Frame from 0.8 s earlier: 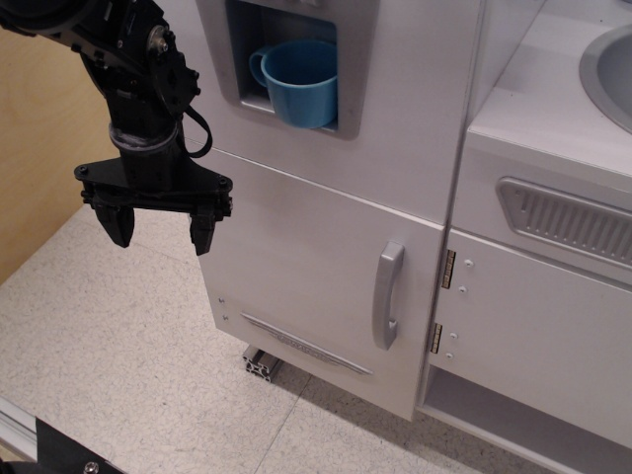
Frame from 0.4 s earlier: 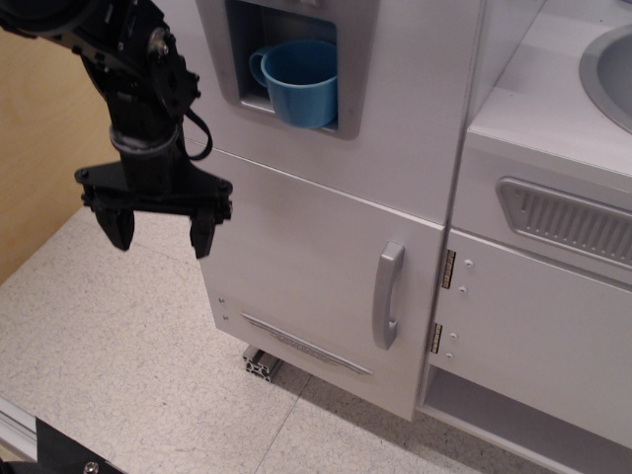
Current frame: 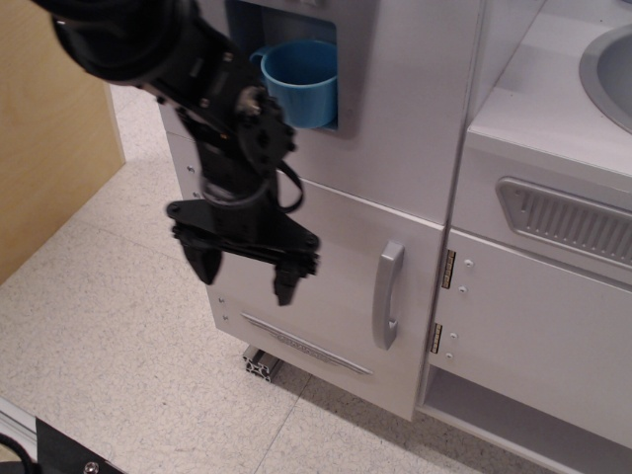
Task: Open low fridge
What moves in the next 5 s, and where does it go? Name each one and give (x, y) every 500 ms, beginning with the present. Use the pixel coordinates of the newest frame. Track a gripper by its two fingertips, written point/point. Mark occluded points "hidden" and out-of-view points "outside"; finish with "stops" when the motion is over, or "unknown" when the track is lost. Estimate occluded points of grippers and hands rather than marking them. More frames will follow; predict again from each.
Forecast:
white lower fridge door: (308, 276) (308, 276) (308, 276) (308, 276) (301, 283) (287, 296) (276, 305) (276, 305) (265, 312) (230, 327) (177, 333)
black gripper: (208, 284)/(283, 305) (270, 282)/(340, 307) (332, 280)/(397, 309) (353, 286)/(398, 305) (348, 306)/(377, 317) (303, 309)/(342, 328) (273, 270)/(337, 297) (334, 242)/(407, 268) (334, 285)/(402, 314) (275, 321)/(338, 353) (194, 329)/(255, 362)

